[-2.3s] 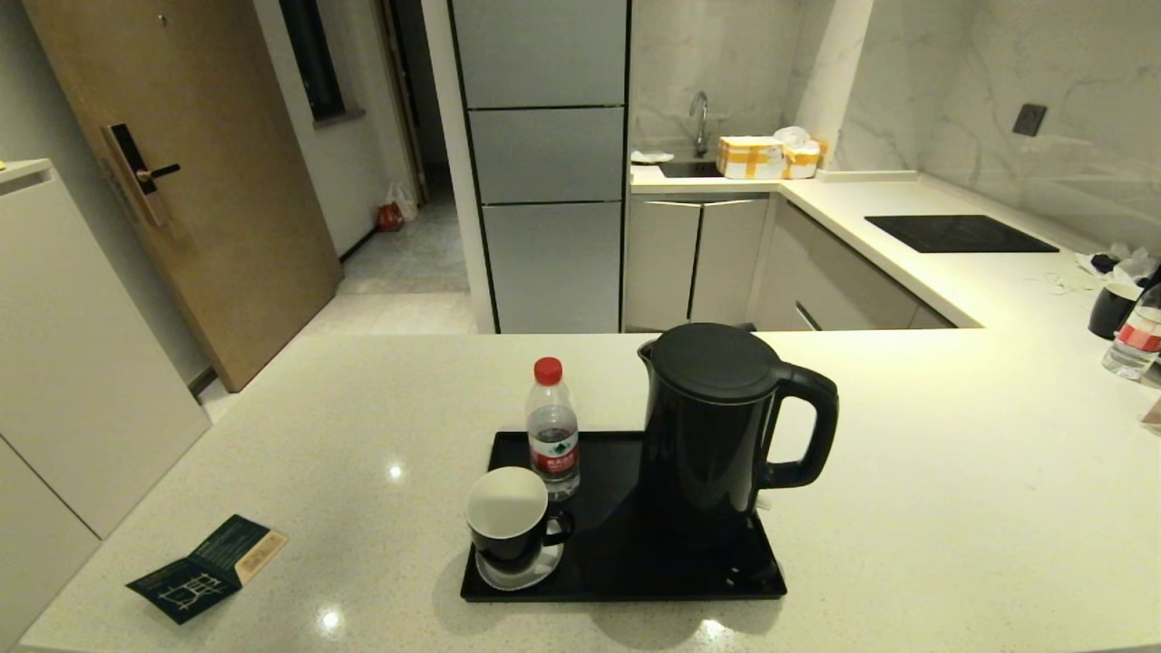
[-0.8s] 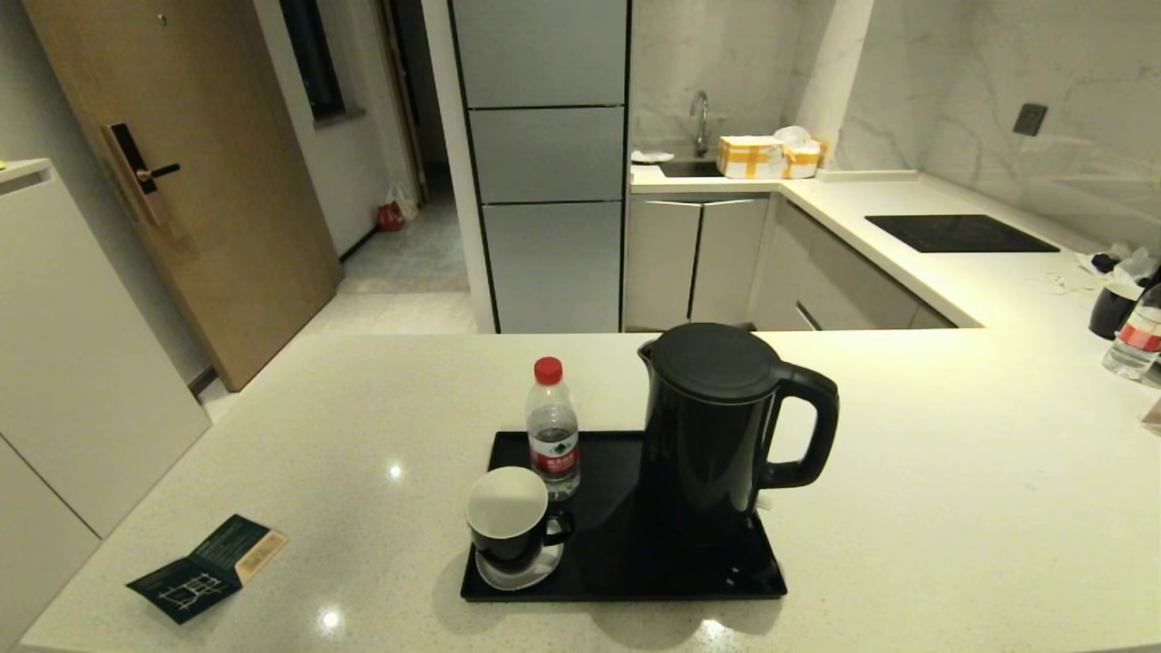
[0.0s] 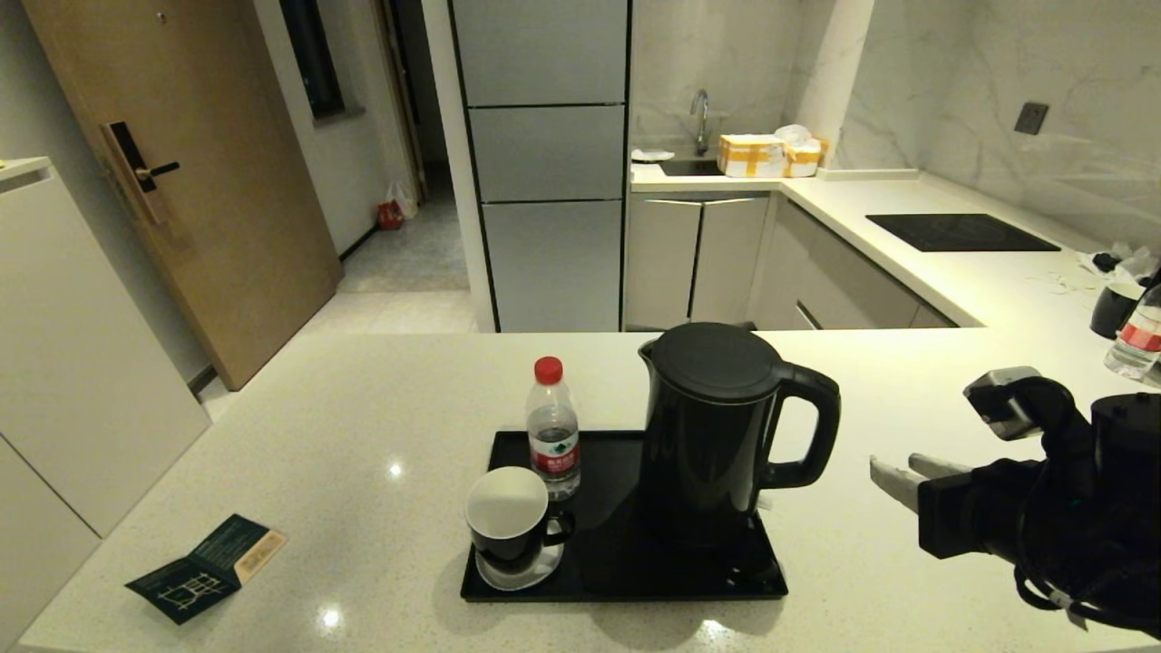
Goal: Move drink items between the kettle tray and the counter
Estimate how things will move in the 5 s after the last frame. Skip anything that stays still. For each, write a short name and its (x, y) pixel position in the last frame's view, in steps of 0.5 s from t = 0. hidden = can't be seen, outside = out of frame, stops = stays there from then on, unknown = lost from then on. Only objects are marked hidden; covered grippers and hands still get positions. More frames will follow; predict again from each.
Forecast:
black electric kettle: (717, 432) (712, 429) (708, 427) (712, 428) (718, 426) (743, 416) (794, 394) (846, 373) (877, 402) (902, 429) (896, 432)
robot's right gripper: (919, 476) (883, 466) (821, 416) (825, 415) (824, 411) (827, 404) (842, 351) (945, 367) (1011, 402) (1002, 426) (995, 438)

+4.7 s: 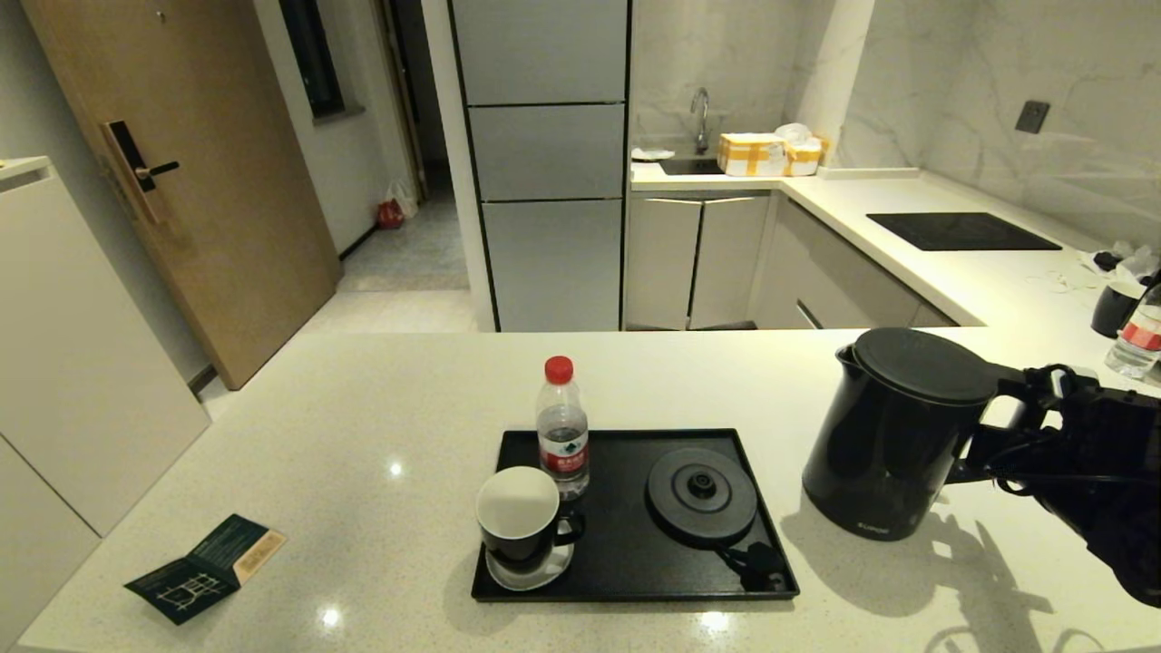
robot's right gripper: (997, 435) (993, 440) (997, 450) (1006, 459) (1041, 471) outside outside outside outside outside outside

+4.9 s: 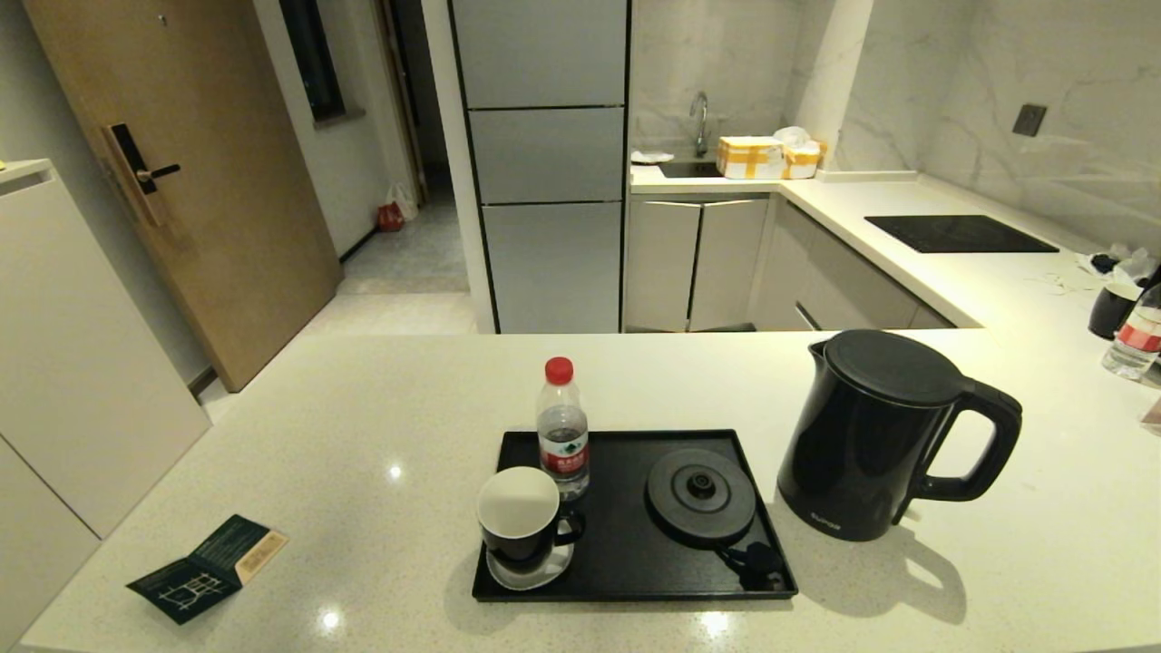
robot's left gripper: outside outside outside outside (351, 644) (418, 623) (453, 564) (476, 537) (496, 539) (510, 523) (524, 515)

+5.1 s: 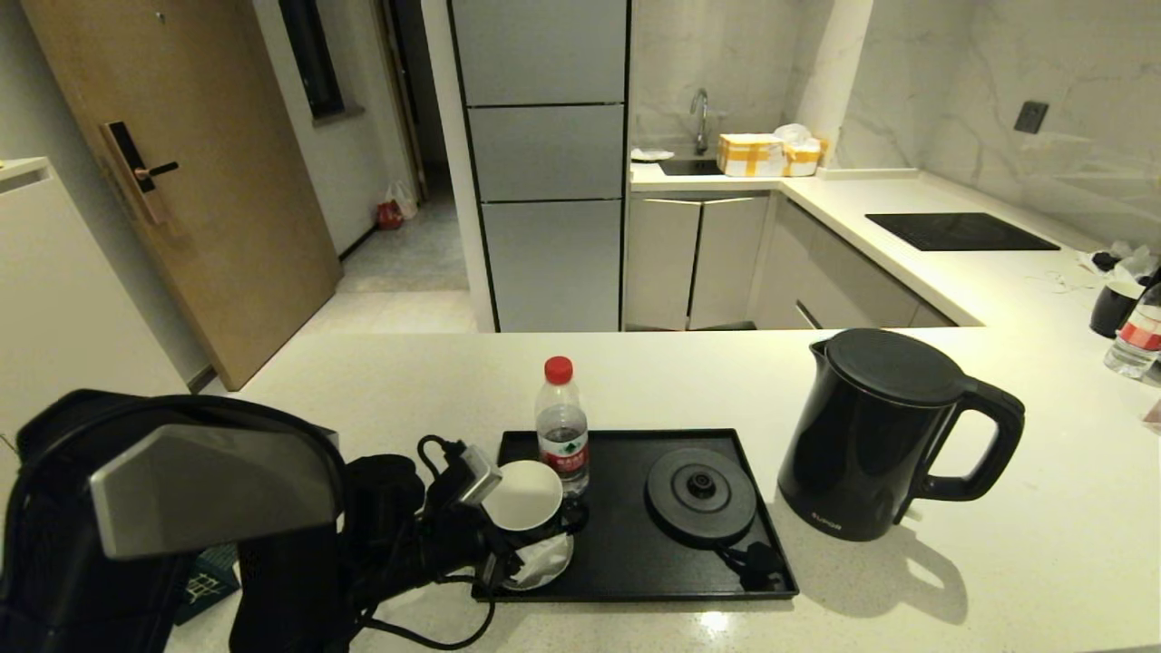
black mug with white interior: (528, 511) (527, 509) (512, 501) (468, 491) (425, 482) (420, 487) (424, 489) (436, 479) (448, 469) (457, 460) (463, 453)
robot's left gripper: (526, 513) (526, 515) (511, 503) (468, 483) (416, 481) (417, 497) (418, 507) (418, 513) (415, 523) (418, 509) (417, 512)

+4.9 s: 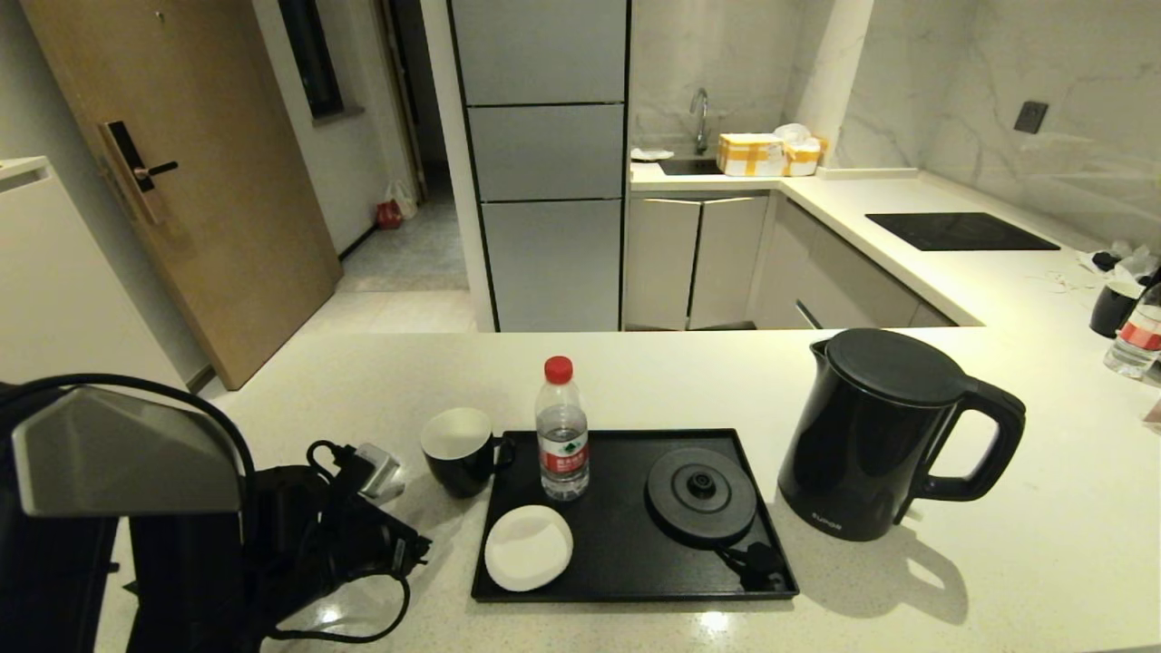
robot's left gripper: (418, 511) (395, 501) (278, 424) outside outside outside outside outside (199, 607) (474, 448) (562, 395)

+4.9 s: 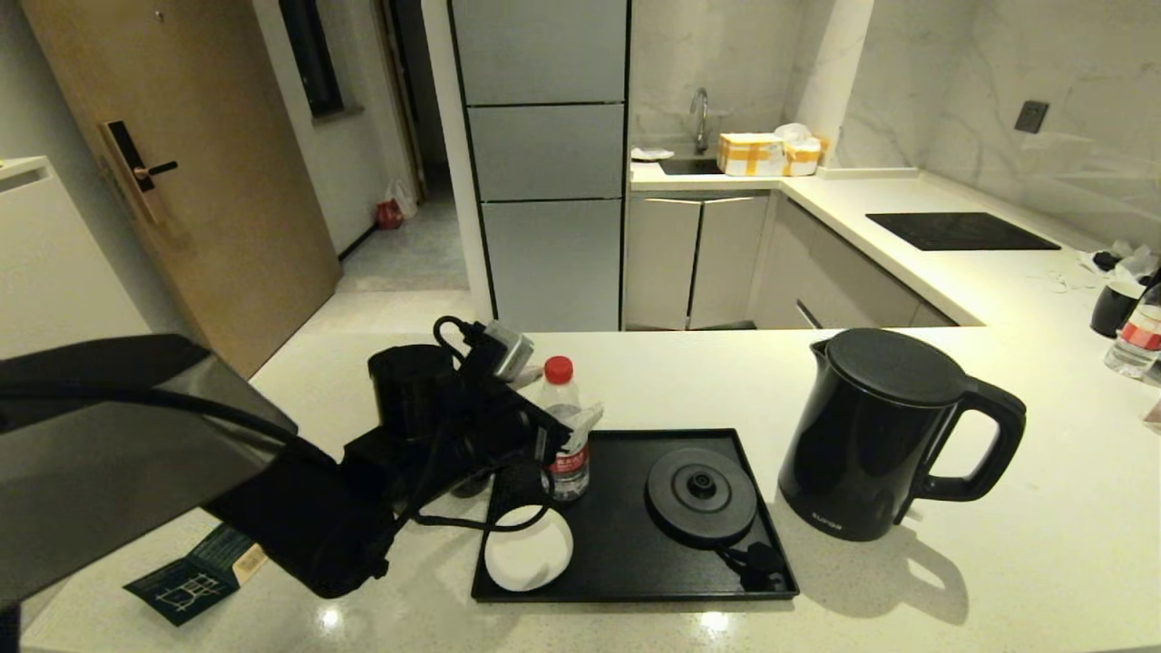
water bottle with red cap: (562, 432) (561, 430) (560, 429) (547, 427) (485, 421) (419, 438) (343, 502) (341, 522) (342, 524) (325, 521) (326, 511)
robot's left gripper: (560, 392) (561, 411) (562, 404) (559, 401) (547, 356) (374, 411) (308, 482) (334, 500) (338, 529) (326, 523) (324, 511)

